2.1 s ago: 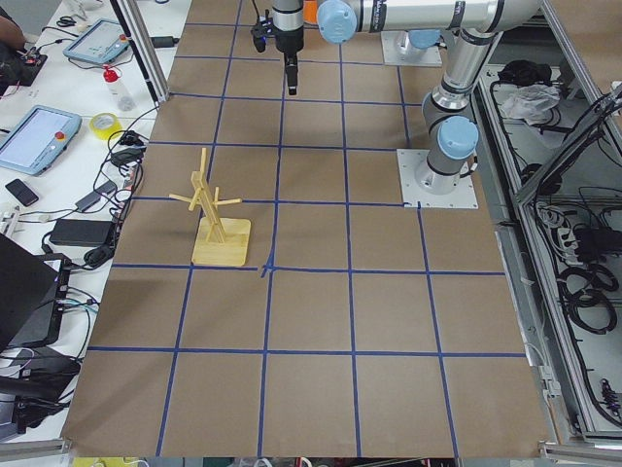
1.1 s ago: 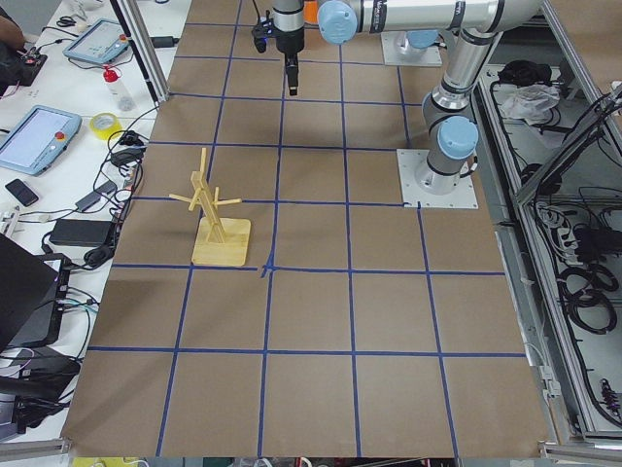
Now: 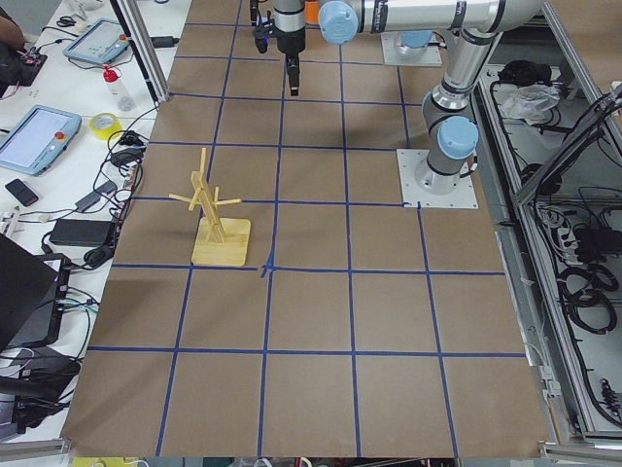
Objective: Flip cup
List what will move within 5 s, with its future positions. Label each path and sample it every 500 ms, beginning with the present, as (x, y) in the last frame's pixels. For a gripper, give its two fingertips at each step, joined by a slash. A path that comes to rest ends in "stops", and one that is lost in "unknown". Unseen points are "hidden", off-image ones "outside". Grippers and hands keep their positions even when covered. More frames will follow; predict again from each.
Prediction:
light blue cup: hidden hidden hidden hidden hidden hidden hidden hidden (256, 20) (250, 31) (252, 49)
left gripper: (254, 25)/(256, 17) (254, 26)/(256, 17) (255, 26)/(257, 18) (256, 26)/(258, 18) (256, 26)/(258, 18) (257, 26)/(259, 17) (258, 25)/(260, 16) (257, 23)/(259, 13) (255, 26)/(255, 15) (255, 36)/(250, 24) (261, 51)/(249, 42)

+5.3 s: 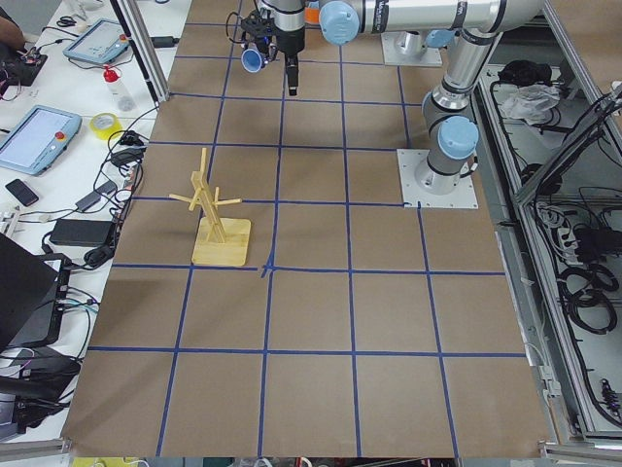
light blue cup: (254, 59) (262, 73) (268, 83) (273, 94) (274, 100) (273, 104) (271, 109) stops
right gripper: (293, 95)/(293, 91) (290, 99)/(290, 95) (291, 101)/(291, 97) (292, 103)/(292, 98) (294, 104)/(294, 99) (295, 105)/(295, 100) (297, 106)/(297, 101) (295, 107)/(295, 102) (268, 119)/(269, 111) stops
left gripper: (264, 58)/(248, 52) (272, 70)/(253, 66) (278, 80)/(259, 77) (284, 89)/(264, 87) (285, 93)/(266, 91) (285, 95)/(266, 93) (284, 96)/(265, 94) (278, 78)/(260, 77) (268, 33)/(255, 35) outside outside

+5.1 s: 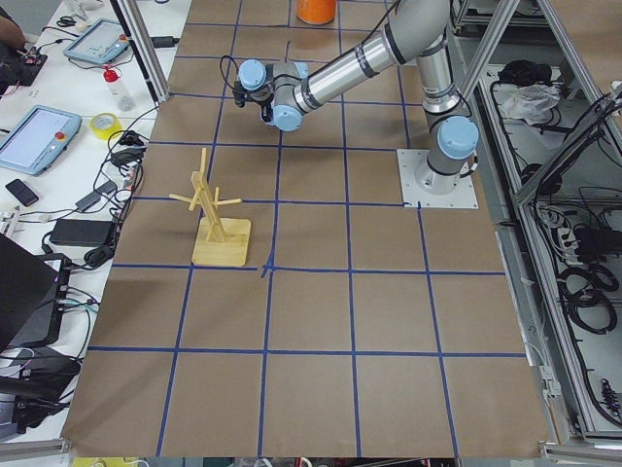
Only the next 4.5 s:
light blue cup: (272, 110) (271, 109) (269, 108) (258, 114) (246, 126) (233, 138) (235, 150) stops
right gripper: (266, 122)/(267, 113) (267, 116)/(268, 109) (267, 110)/(268, 105) (257, 108)/(258, 103) (245, 118)/(246, 113) (232, 129)/(233, 123) (234, 141)/(235, 136) (245, 133)/(245, 127) (261, 112)/(261, 106) (275, 94)/(275, 89)

